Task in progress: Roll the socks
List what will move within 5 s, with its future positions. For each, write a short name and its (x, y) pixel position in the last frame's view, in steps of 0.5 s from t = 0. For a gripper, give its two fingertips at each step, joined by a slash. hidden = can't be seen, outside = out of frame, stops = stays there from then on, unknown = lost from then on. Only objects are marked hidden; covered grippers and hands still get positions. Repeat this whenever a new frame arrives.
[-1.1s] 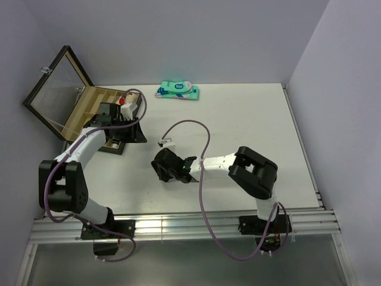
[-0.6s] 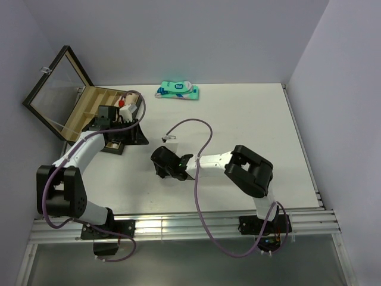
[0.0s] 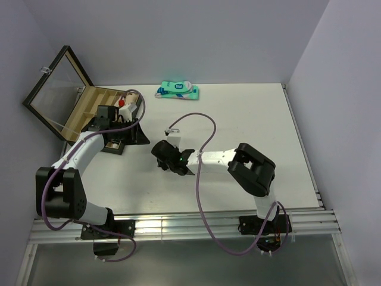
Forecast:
black rolled sock: (161, 163) (151, 141) (148, 139) (147, 138) (146, 137) (145, 136) (145, 135) (136, 124) (112, 94) (107, 98) (104, 102)
robot's left gripper: (145, 142)/(149, 142) (144, 139)/(149, 139) (143, 138)/(152, 137) (144, 137)/(152, 137) (147, 138)/(151, 137) (149, 137)/(150, 137) (146, 133)/(147, 133) (143, 127)/(144, 127) (113, 85)/(114, 85) (109, 90)/(110, 90) (107, 95)/(108, 95)
robot's right gripper: (161, 159)/(165, 159) (152, 147)/(156, 147) (149, 143)/(153, 143) (147, 144)/(151, 144) (146, 146)/(150, 145) (146, 146)/(151, 145) (142, 145)/(153, 143) (155, 148)/(167, 147) (177, 141)/(189, 140) (182, 142)/(194, 142) (180, 146)/(192, 144)

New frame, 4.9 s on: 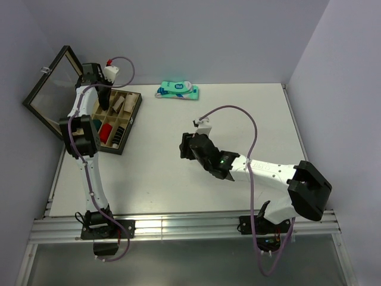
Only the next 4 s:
black rolled sock: (104, 101) (106, 106) (109, 107) stops
robot's left gripper: (107, 94)/(108, 95) (111, 101)/(111, 101) (115, 105)/(116, 105) (114, 106)/(114, 106) (111, 106)/(115, 107) (108, 103)/(116, 106) (104, 97)/(112, 101) (108, 95)/(119, 100) (159, 132)/(166, 143)
robot's right gripper: (180, 146)/(192, 144) (180, 146)/(191, 145) (179, 148)/(190, 146) (179, 149)/(189, 148) (178, 150)/(188, 149) (176, 149)/(187, 148) (174, 148)/(185, 147) (176, 141)/(189, 139) (203, 135)/(216, 135)

